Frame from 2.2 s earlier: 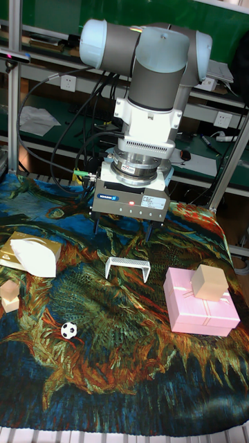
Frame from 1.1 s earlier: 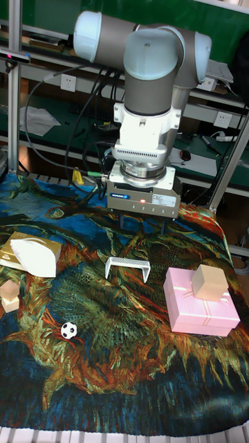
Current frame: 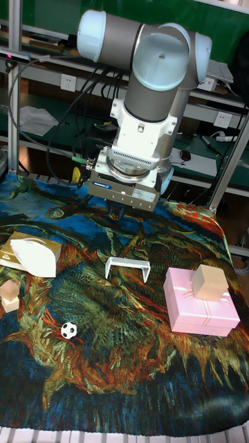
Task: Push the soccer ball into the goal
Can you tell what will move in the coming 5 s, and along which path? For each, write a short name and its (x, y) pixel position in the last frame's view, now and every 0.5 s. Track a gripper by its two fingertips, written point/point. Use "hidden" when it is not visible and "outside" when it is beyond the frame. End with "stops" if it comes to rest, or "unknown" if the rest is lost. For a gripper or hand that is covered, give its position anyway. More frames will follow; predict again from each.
robot gripper: (110, 216)/(120, 218) (118, 221)/(123, 223) (120, 222)/(125, 223) (121, 221)/(126, 222) (116, 221)/(120, 222) (108, 226)/(113, 228) (112, 225)/(116, 227) (114, 228)/(118, 229) (116, 229)/(120, 231) stops

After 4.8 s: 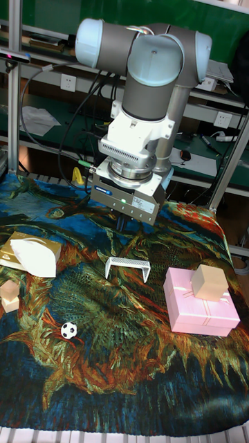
robot gripper: (117, 230)/(121, 232) (118, 228)/(122, 229) (116, 226)/(120, 227) (113, 223)/(118, 225) (114, 223)/(118, 225) (114, 227)/(118, 228) (114, 231)/(118, 233) (117, 236)/(121, 238) (120, 241)/(125, 242) (117, 245)/(122, 247) (105, 250)/(110, 251)

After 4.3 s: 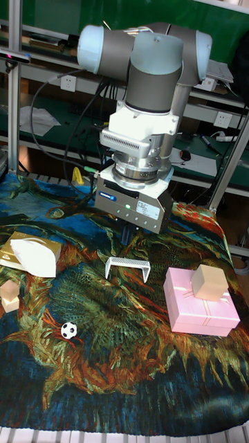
robot gripper: (122, 244)/(127, 245) (110, 248)/(115, 250) (97, 253)/(103, 254) (86, 258)/(92, 259) (81, 266)/(87, 268) (76, 274)/(82, 276) (73, 276)/(79, 278) (73, 274)/(79, 276) (70, 275)/(76, 277) (67, 276)/(73, 278) (64, 290)/(70, 292)

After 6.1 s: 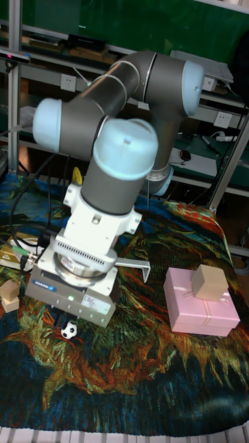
robot gripper: (55, 327)/(61, 329) (52, 340)/(57, 342) (50, 347)/(55, 349) (50, 350)/(55, 352) (51, 351)/(56, 353) (55, 349)/(60, 351) (55, 347)/(60, 349) (54, 346)/(60, 348) (53, 346)/(58, 348) stops

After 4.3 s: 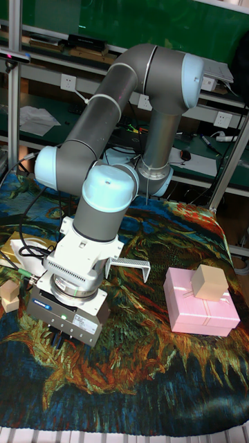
robot gripper: (52, 346)/(57, 349) (53, 347)/(58, 349) (54, 348)/(60, 350) (54, 349)/(59, 351) (54, 348)/(59, 350) (54, 346)/(60, 348) (56, 343)/(61, 345) (59, 341)/(64, 343) (61, 338)/(66, 340) (64, 335)/(69, 337) (58, 328)/(63, 330)

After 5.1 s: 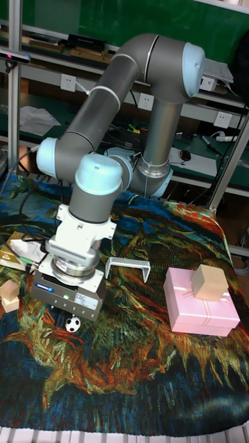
black and white soccer ball: (72, 324) (74, 322) (76, 319) (78, 317) (78, 317) (78, 316) (78, 314) (79, 313) (79, 312) (79, 311) (79, 310)
robot gripper: (57, 327)/(62, 328) (61, 326)/(66, 328) (66, 326)/(71, 328) (70, 326)/(75, 328) (67, 324)/(72, 326) (66, 322)/(71, 324) (66, 320)/(71, 322) (66, 319)/(71, 321) (65, 318)/(70, 320) (63, 317)/(68, 319) (61, 316)/(67, 318)

